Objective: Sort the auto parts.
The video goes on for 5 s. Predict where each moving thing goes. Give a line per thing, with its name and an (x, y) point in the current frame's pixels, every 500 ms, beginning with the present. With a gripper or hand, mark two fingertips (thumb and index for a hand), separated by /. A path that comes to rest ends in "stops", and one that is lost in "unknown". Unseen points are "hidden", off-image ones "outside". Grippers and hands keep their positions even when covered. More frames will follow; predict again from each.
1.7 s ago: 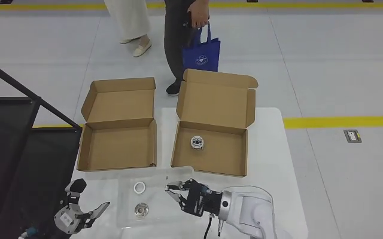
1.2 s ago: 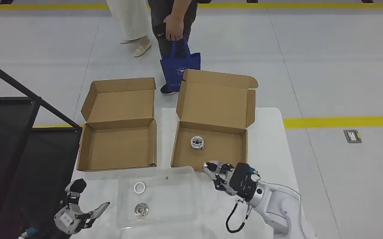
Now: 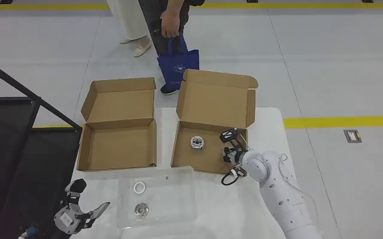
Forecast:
small metal bolt: (223, 152) (223, 152) hidden (213, 151) (213, 149) (212, 145) stops
blue tote bag: (179, 70) (187, 73) (192, 61) (182, 63) (175, 68) (174, 68) (193, 65) (192, 68) (180, 65) (178, 57) (173, 54)
black phone: (157, 29) (170, 27) (170, 23) (162, 20) (156, 22) (155, 23) (167, 29) (170, 33) (164, 24) (161, 18) (154, 17)
hand on the right: (160, 17)/(163, 36) (172, 16)/(177, 34) (172, 13)/(177, 30) (164, 9)/(170, 28) (160, 9)/(164, 29) (159, 11)/(162, 30) (168, 19)/(175, 36) (169, 24)/(178, 39) (162, 15)/(171, 31) (159, 9)/(168, 24) (152, 9)/(161, 23)
robot's left gripper: (79, 179)/(110, 208) (79, 179)/(110, 208) (79, 179)/(110, 208) (78, 177)/(109, 207) (107, 181)/(129, 232) (122, 183)/(139, 234) (139, 184)/(144, 228) (141, 182)/(145, 224) (138, 188)/(140, 229) (139, 192)/(141, 226) (142, 198)/(143, 219)
robot's right gripper: (223, 153)/(223, 153) (221, 154)/(226, 152) (216, 153)/(228, 147) (200, 176)/(224, 146) (201, 226)/(211, 174) (203, 230)/(211, 177) (220, 227)/(230, 174) (223, 228)/(232, 176) stops

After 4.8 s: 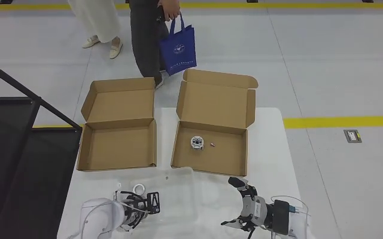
round metal flange: hidden hidden hidden hidden hidden hidden hidden hidden hidden (143, 203) (136, 192)
blue tote bag: (178, 51) (164, 62) (156, 68) (157, 59) (149, 57) (139, 62) (128, 70) (123, 72) (120, 70) (121, 63) (127, 58)
black phone: (160, 14) (144, 24) (132, 30) (126, 25) (120, 22) (108, 23) (96, 34) (87, 36) (80, 33) (84, 26) (91, 26)
hand on the right: (158, 5)/(167, 20) (141, 15)/(151, 30) (128, 21)/(140, 36) (123, 15)/(134, 31) (117, 11)/(128, 27) (105, 12)/(115, 29) (93, 23)/(104, 40) (84, 25)/(95, 43) (78, 22)/(89, 40) (80, 15)/(93, 32) (86, 17)/(101, 32)
robot's left gripper: (141, 196)/(142, 223) (143, 199)/(143, 217) (143, 202)/(142, 219) (145, 203)/(143, 220) (143, 204)/(141, 224) (142, 205)/(139, 226) (142, 205)/(140, 225) (143, 204)/(141, 223) (145, 207)/(144, 212) (151, 203)/(151, 209) (138, 190)/(138, 196)

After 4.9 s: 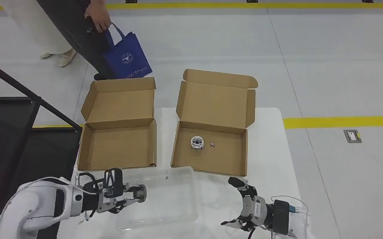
round metal flange: (140, 193) (123, 189) (117, 179) (111, 168) (107, 158) (108, 149) (114, 144) (118, 146) stops
blue tote bag: (127, 59) (127, 57) (139, 57) (150, 57) (160, 56) (169, 53) (175, 48) (177, 44) (175, 47) (181, 39) (175, 45)
black phone: (90, 26) (96, 26) (108, 21) (119, 16) (132, 12) (152, 16) (162, 18) (163, 20) (167, 16) stops
hand on the left: outside outside outside outside (85, 12)/(60, 37) (92, 39)/(75, 66) (102, 66)/(87, 90) (107, 78)/(96, 97) (103, 85)/(90, 104) (102, 88)/(89, 105) (105, 82)/(90, 100)
hand on the right: (85, 16)/(99, 32) (90, 18)/(104, 32) (101, 13)/(115, 28) (113, 8)/(126, 24) (126, 5)/(139, 20) (144, 10)/(158, 21) (155, 13)/(168, 20) (156, 14)/(169, 21) (160, 12)/(172, 18) stops
robot's left gripper: (140, 193)/(141, 199) (123, 188)/(124, 195) (113, 167)/(117, 171) (106, 159)/(109, 162) (105, 159)/(109, 162) (105, 148)/(109, 150) (113, 143)/(117, 144) (116, 145)/(120, 147) (110, 139)/(127, 148) (108, 134)/(125, 146) (112, 157)/(123, 174)

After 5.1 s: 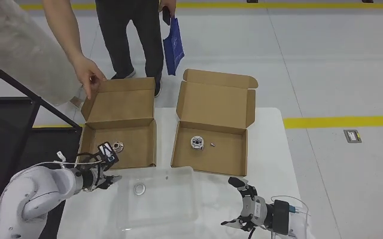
blue tote bag: (174, 47) (178, 43) (180, 42) (180, 40) (181, 38) (181, 38) (175, 41) (174, 49) (173, 57) (170, 63) (160, 56)
black phone: (166, 16) (167, 16) (168, 16) (169, 14) (170, 12) (171, 11) (171, 11) (163, 18) (156, 24) (149, 29) (137, 24)
hand on the left: (106, 80)/(90, 99) (109, 85)/(96, 106) (116, 87)/(97, 109) (116, 92)/(95, 109) (116, 96)/(93, 110) (118, 101)/(94, 110) (129, 105)/(108, 113) (110, 69)/(93, 74) (91, 34)/(78, 34) (75, 5)/(66, 3) outside
hand on the right: (159, 11)/(171, 17) (160, 11)/(172, 17) (161, 12)/(173, 17) (162, 10)/(174, 15) (162, 9)/(175, 14) (163, 8)/(175, 13) (163, 9)/(175, 13) (157, 14)/(169, 21) (150, 20)/(163, 29) (143, 23)/(155, 34) (132, 17)/(145, 30)
robot's left gripper: (113, 162)/(123, 182) (122, 179)/(127, 219) (123, 180)/(126, 222) (135, 186)/(135, 210) (139, 179)/(139, 197) (139, 179)/(139, 196) (140, 181)/(140, 197) stops

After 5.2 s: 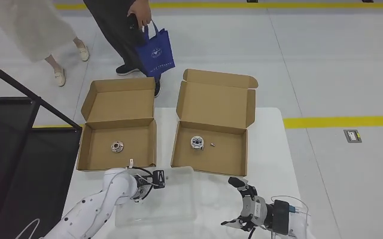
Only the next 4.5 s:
silver ring: hidden hidden hidden (133, 194) (118, 183) (117, 162) (124, 152) (131, 143) stops
blue tote bag: (156, 54) (146, 55) (137, 56) (110, 65) (66, 82) (61, 75) hidden hidden hidden hidden
black phone: (133, 22) (114, 24) (96, 27) (68, 33) (28, 43) (3, 41) hidden hidden hidden hidden
hand on the right: (128, 15)/(141, 29) (110, 16)/(123, 31) (91, 18)/(105, 33) (65, 23)/(77, 39) (27, 33)/(37, 48) (1, 35)/(10, 44) outside outside outside outside
robot's left gripper: (142, 183)/(142, 194) (146, 186)/(146, 186) (147, 192)/(147, 193) (138, 188)/(138, 189) (116, 178)/(116, 179) (113, 155)/(113, 156) (120, 144)/(120, 144) (130, 141)/(130, 141) (129, 136)/(138, 144) (133, 131)/(144, 142)

